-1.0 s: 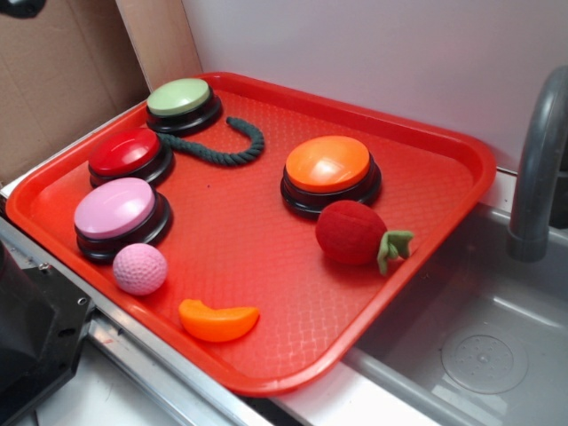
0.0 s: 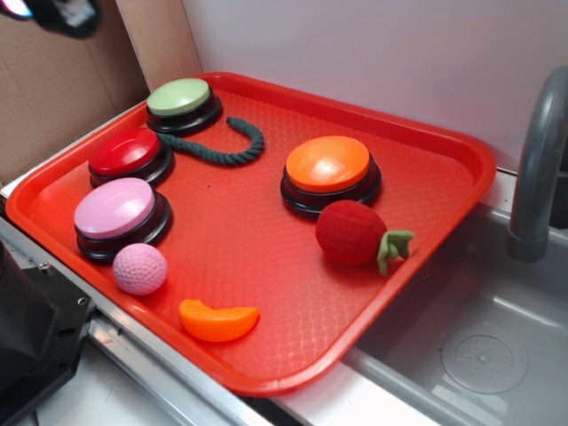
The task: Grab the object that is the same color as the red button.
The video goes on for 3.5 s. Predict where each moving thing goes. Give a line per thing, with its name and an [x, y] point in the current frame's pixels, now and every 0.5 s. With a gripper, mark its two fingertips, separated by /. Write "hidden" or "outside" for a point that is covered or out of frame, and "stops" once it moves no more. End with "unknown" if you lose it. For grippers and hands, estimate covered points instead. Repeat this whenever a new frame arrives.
red plush strawberry: [359, 235] [359, 235] [359, 235] [372, 238] [379, 241] [372, 237] [346, 226] [294, 171]
robot's right gripper: outside/[77, 11] [185, 34]/[243, 39] [278, 126]/[345, 121] [332, 198]/[400, 193] [361, 220]/[429, 214] [369, 218]/[420, 213] [344, 204]/[389, 204] [273, 119]/[312, 122]

